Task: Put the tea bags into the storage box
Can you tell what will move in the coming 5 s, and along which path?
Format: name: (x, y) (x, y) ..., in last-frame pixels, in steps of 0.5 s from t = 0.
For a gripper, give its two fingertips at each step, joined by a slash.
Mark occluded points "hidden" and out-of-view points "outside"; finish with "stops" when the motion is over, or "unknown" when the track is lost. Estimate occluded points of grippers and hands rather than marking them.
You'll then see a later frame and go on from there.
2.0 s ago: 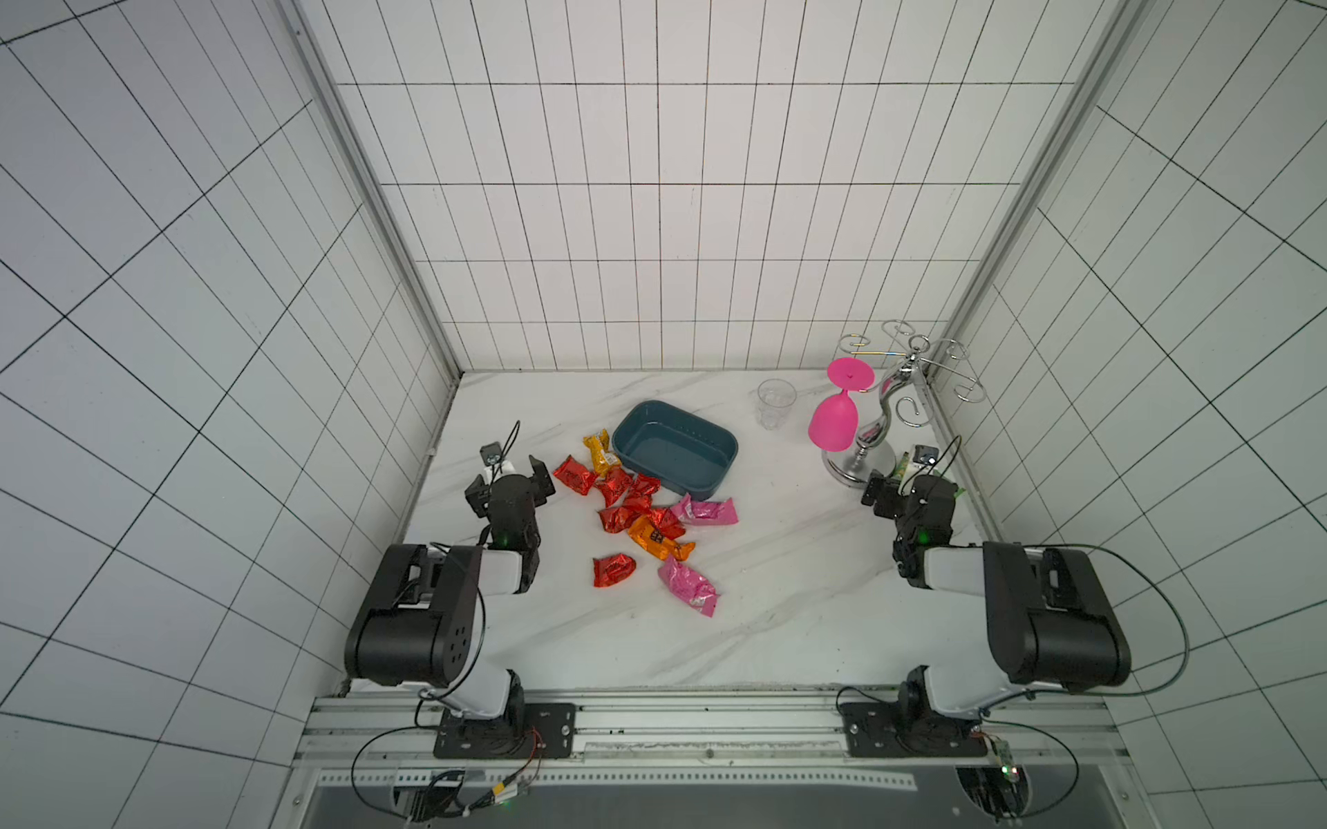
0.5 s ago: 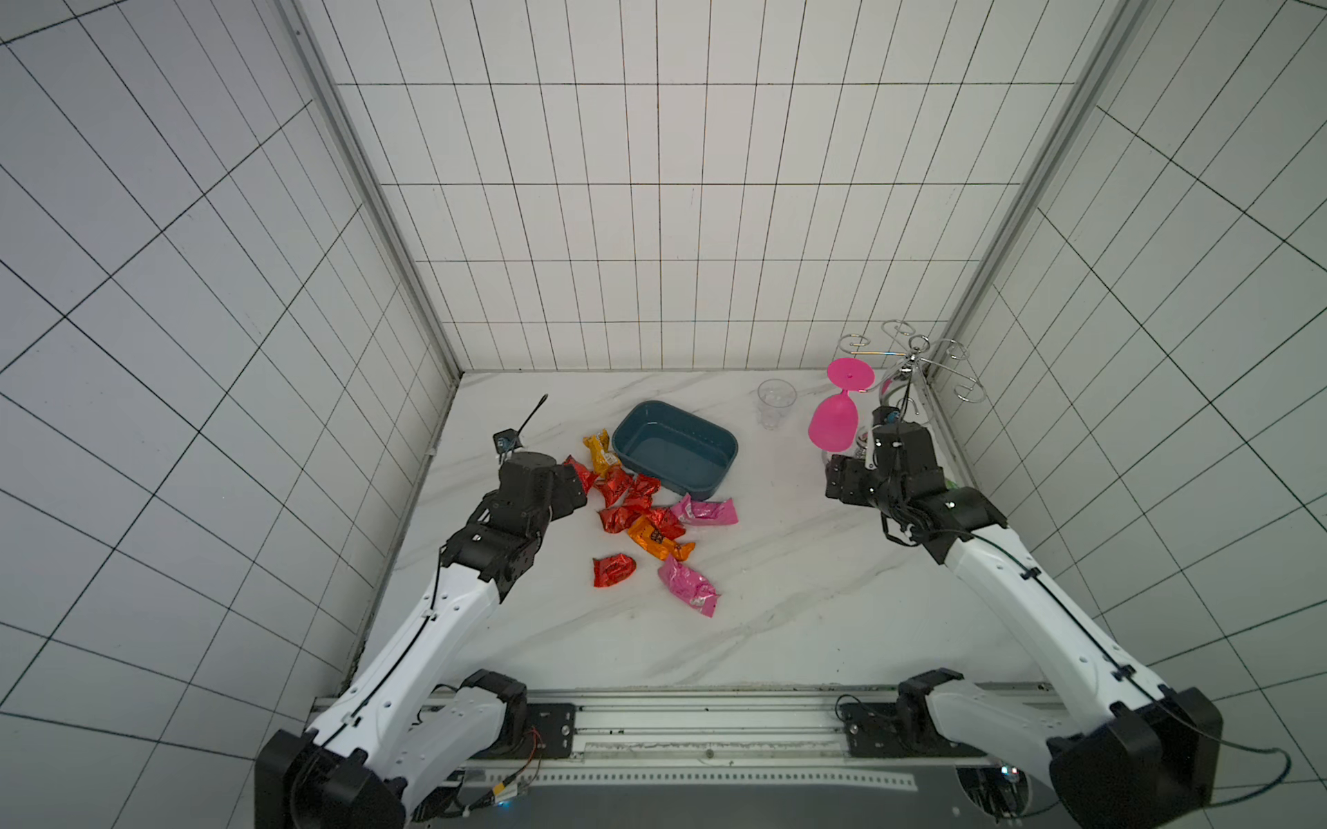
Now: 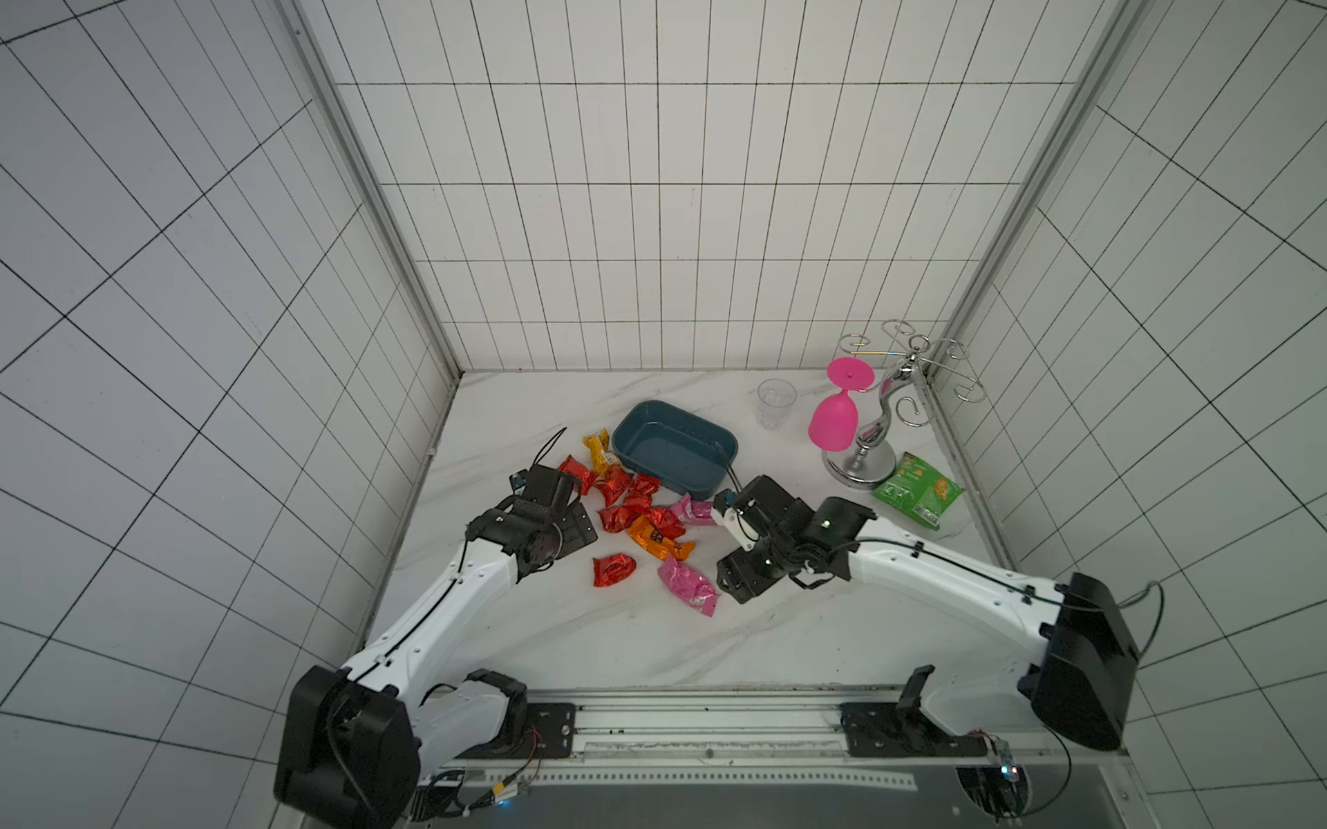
pink tea bag: (688, 587) (685, 588) (675, 589) (692, 550) (701, 470) stops
red tea bag: (666, 520) (666, 520) hidden (666, 518) (666, 518) (666, 518) (666, 518) (666, 518) (666, 518) (666, 518) (668, 551)
robot's left gripper: (532, 553)/(581, 528) (525, 560)/(571, 532) (522, 558)/(568, 529) (532, 562)/(577, 533) (554, 536)/(595, 507) (551, 536)/(593, 507) (562, 528)/(603, 499) (570, 532)/(612, 505) (557, 542)/(600, 515) stops
robot's right gripper: (721, 583)/(753, 561) (666, 594)/(689, 573) (668, 583)/(670, 580) (692, 516)/(694, 515) (706, 439)/(707, 439) (702, 447)/(709, 446) (724, 450)/(750, 447) (717, 508)/(750, 505) (714, 513)/(742, 512) (714, 503)/(732, 504) (728, 506)/(729, 506)

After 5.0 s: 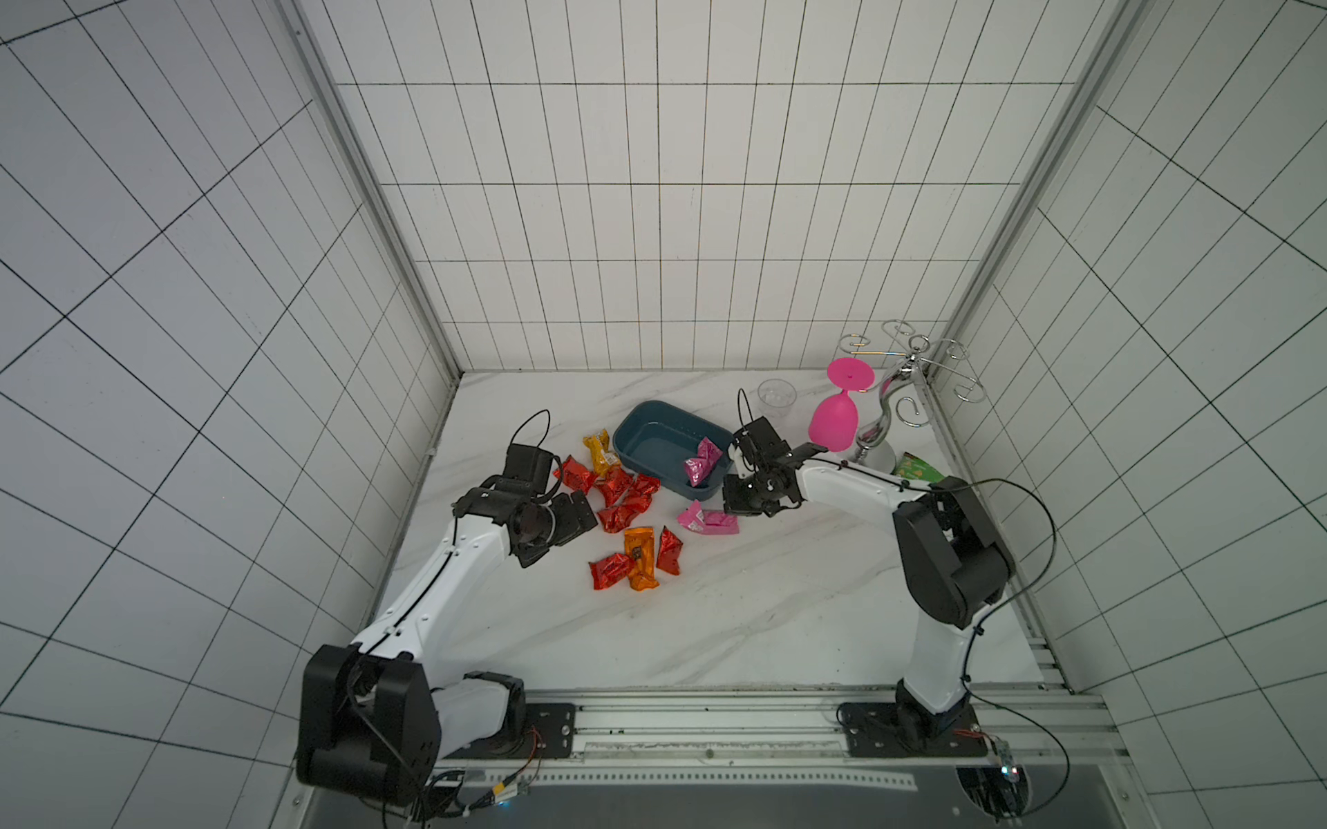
pink tea bag: (707, 520) (728, 502) (703, 452) stops
red tea bag: (610, 570) (610, 570) (610, 570) (610, 570) (610, 570) (612, 570) (614, 570) (615, 571) (616, 544) (640, 465) (657, 453)
robot's left gripper: (548, 546)/(593, 519) (555, 546)/(599, 520) (556, 547)/(600, 523) (549, 549)/(594, 527) (571, 556)/(611, 542) (583, 558)/(624, 553) (594, 563)/(632, 557) (610, 570)/(626, 567) (611, 543)/(624, 540) (649, 462)/(659, 461) (652, 441)/(668, 439)
robot's right gripper: (728, 506)/(729, 506) (753, 484)/(754, 484) (726, 433)/(727, 433) (704, 421)/(718, 419) (717, 422)/(736, 420) (753, 486)/(774, 485) (757, 483)/(778, 483) (754, 476)/(775, 476) (755, 479)/(776, 478) (769, 495)/(790, 494) (788, 486)/(810, 486)

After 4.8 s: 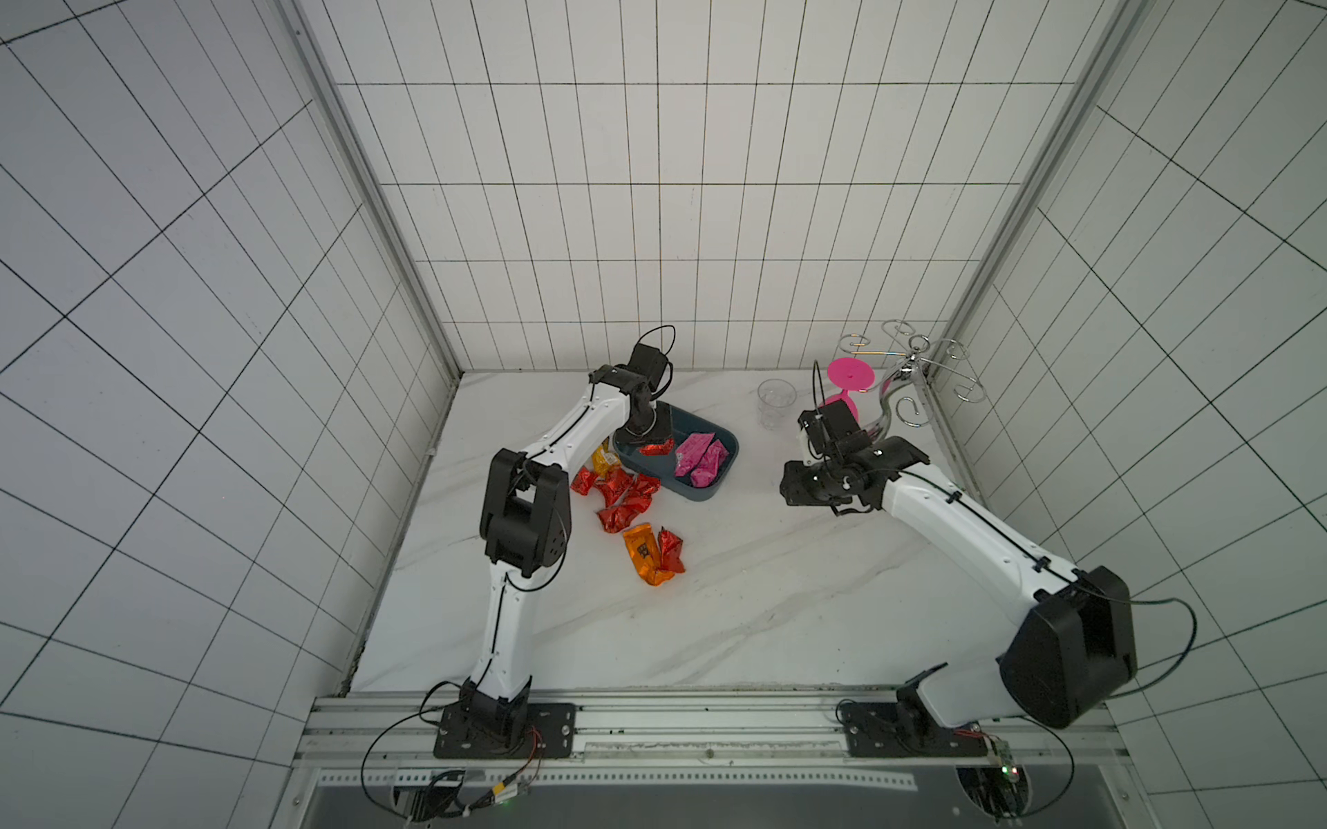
red tea bag: (670, 551) (670, 551) (670, 551) (670, 553) (677, 542) (678, 517) (661, 454) stops
robot's left gripper: (653, 441)/(662, 440) (644, 447)/(670, 443) (640, 503)/(669, 501) (660, 543)/(686, 543) (674, 541)/(674, 541) (682, 509)/(683, 509) (658, 437)/(658, 437) (655, 439)/(668, 439) (622, 463)/(657, 460) (620, 533)/(657, 530) (630, 543)/(657, 541)

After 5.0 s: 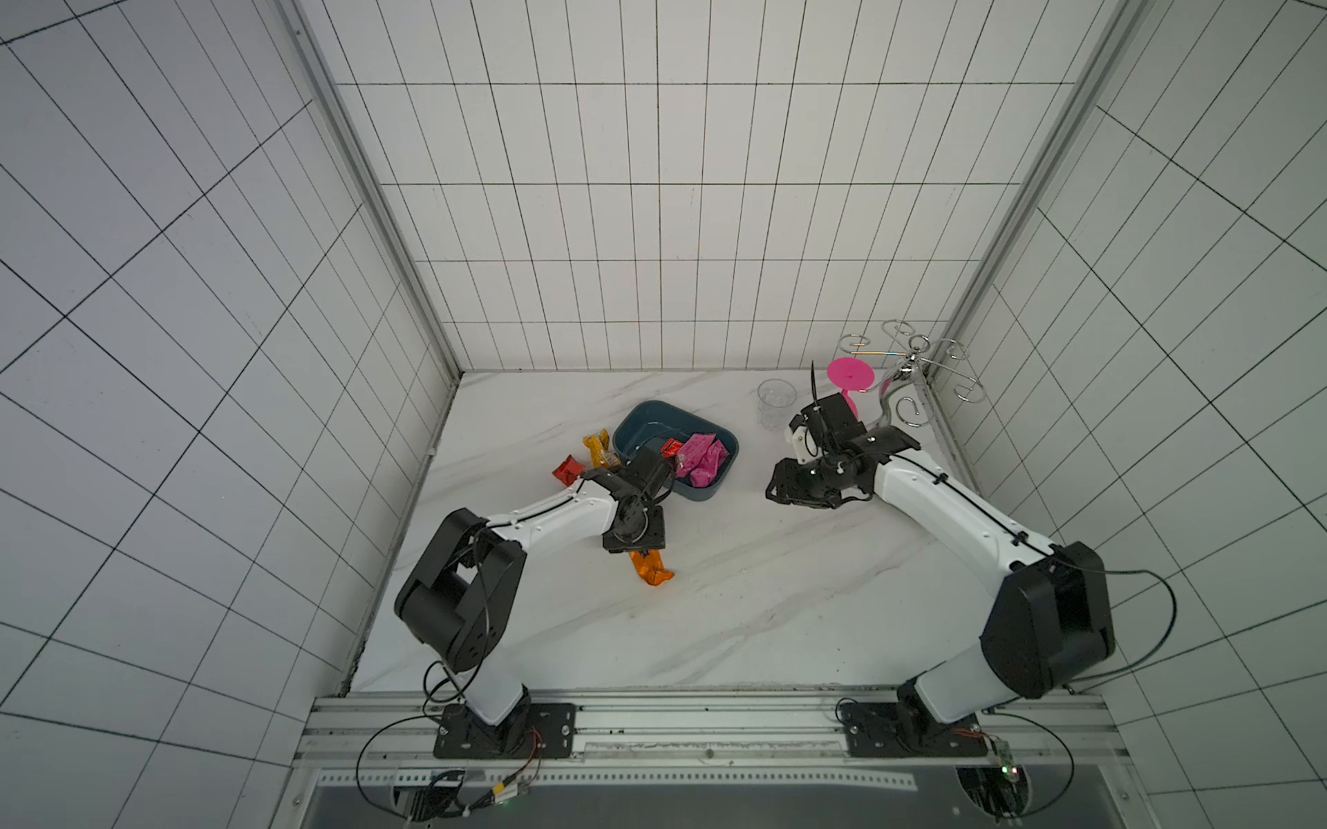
orange tea bag: (647, 555) (653, 555) (654, 509) (654, 463) (653, 438) stops
robot's left gripper: (630, 543)/(657, 541) (651, 544)/(652, 544) (655, 525)/(655, 525) (645, 429)/(645, 429) (648, 424)/(648, 424) (639, 431)/(660, 429) (573, 463)/(600, 458) (549, 471)/(575, 457) (562, 474)/(584, 458) (576, 478)/(584, 472) (576, 464)/(585, 459)

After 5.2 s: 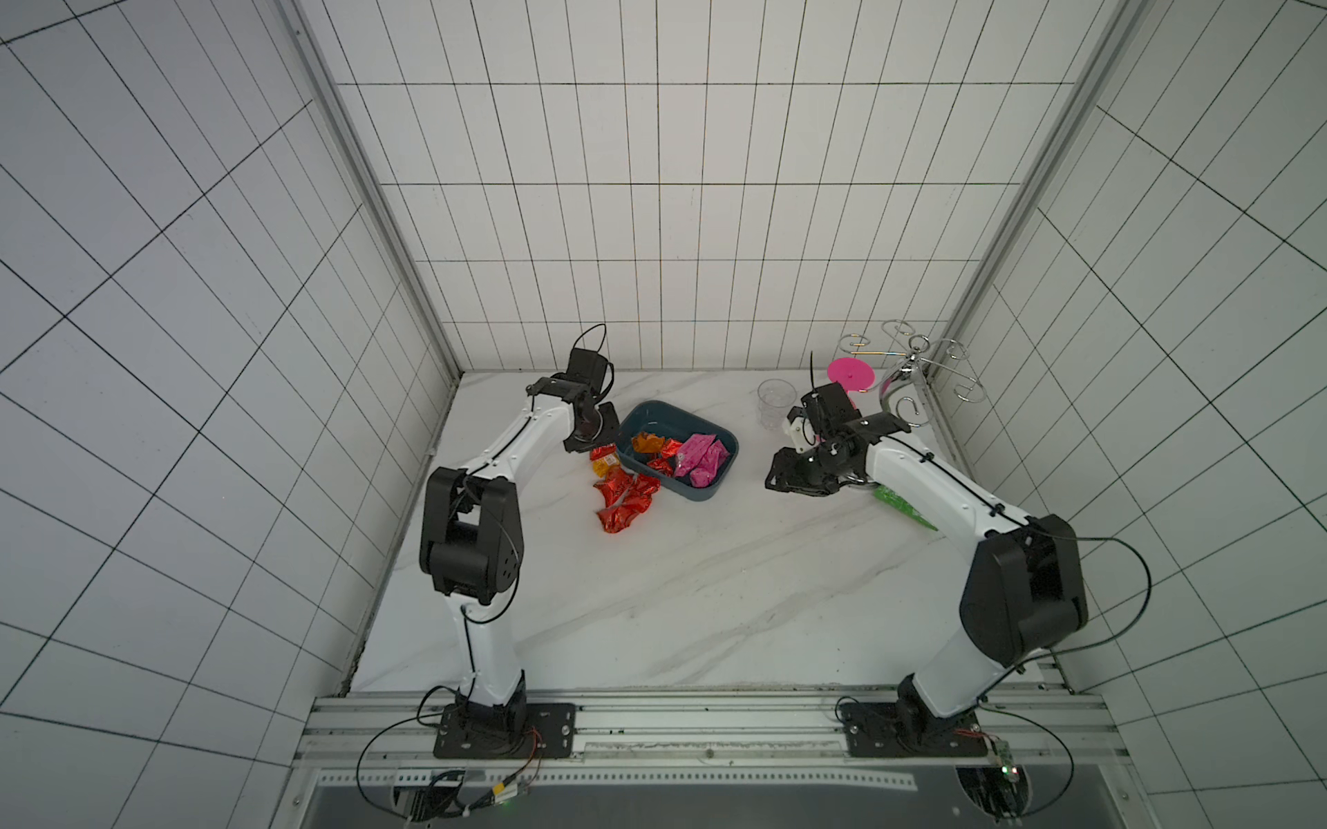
red tea bag: (597, 446) (639, 435) stops
yellow tea bag: (601, 456) (601, 456) (601, 456) (601, 456) (601, 457) (601, 460) (600, 451) (610, 437) (657, 435) stops
robot's left gripper: (598, 441)/(608, 438) (637, 424)/(648, 423) (637, 440)/(661, 439) (599, 425)/(627, 422) (576, 440)/(603, 435) (588, 457)/(609, 452) (587, 453)/(597, 451) (609, 421)/(620, 419) (661, 420)/(672, 418) (655, 428)/(677, 424) (616, 440)/(643, 436)

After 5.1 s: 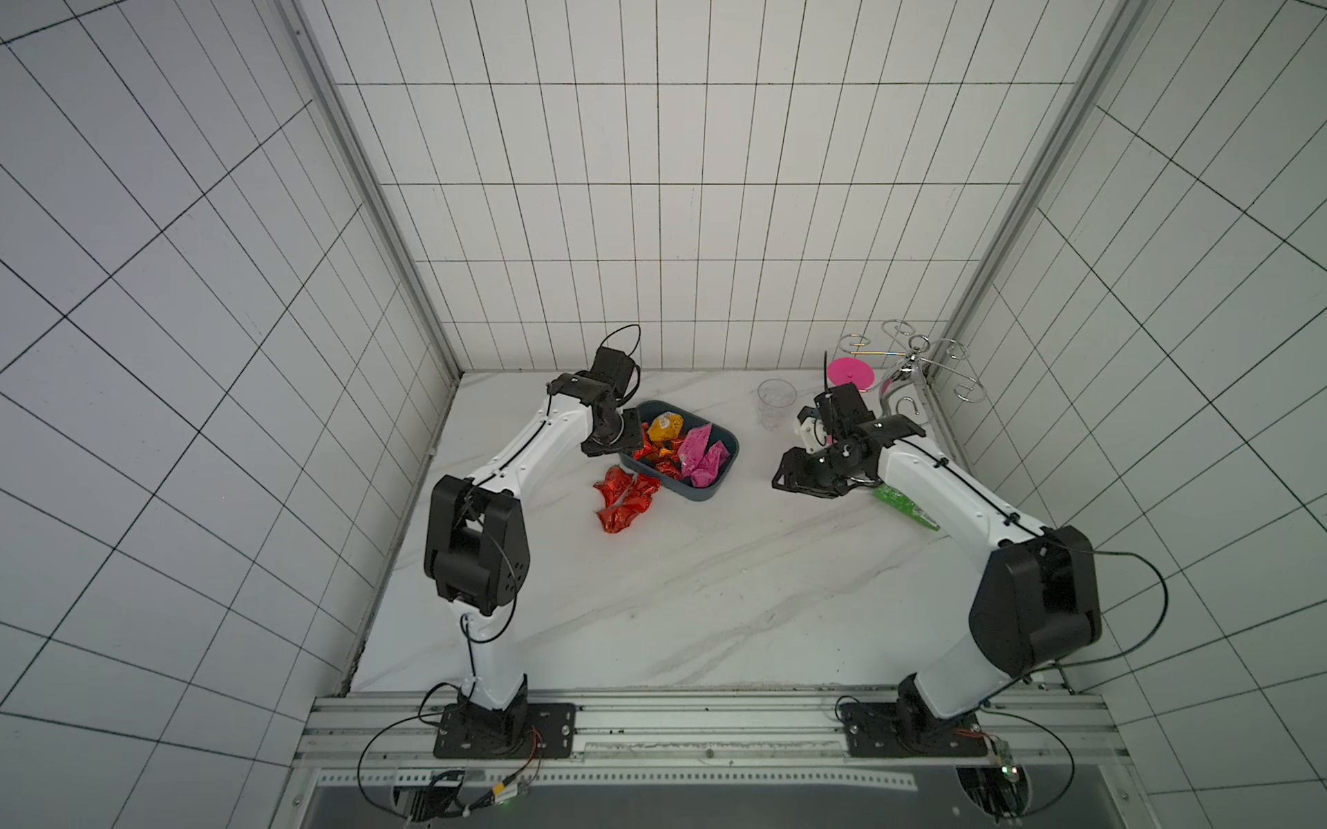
red tea bag: (614, 485) (614, 485) (620, 489) (614, 482) (604, 471) (655, 453) (680, 460) stops
robot's left gripper: (610, 448)/(637, 443) (596, 474)/(623, 472) (608, 480)/(632, 481) (613, 482)/(619, 482) (586, 470)/(592, 469) (657, 439)/(665, 439) (670, 443)/(682, 442) (620, 446)/(642, 444) (596, 515)/(622, 513) (603, 522)/(628, 521) (610, 517)/(616, 517)

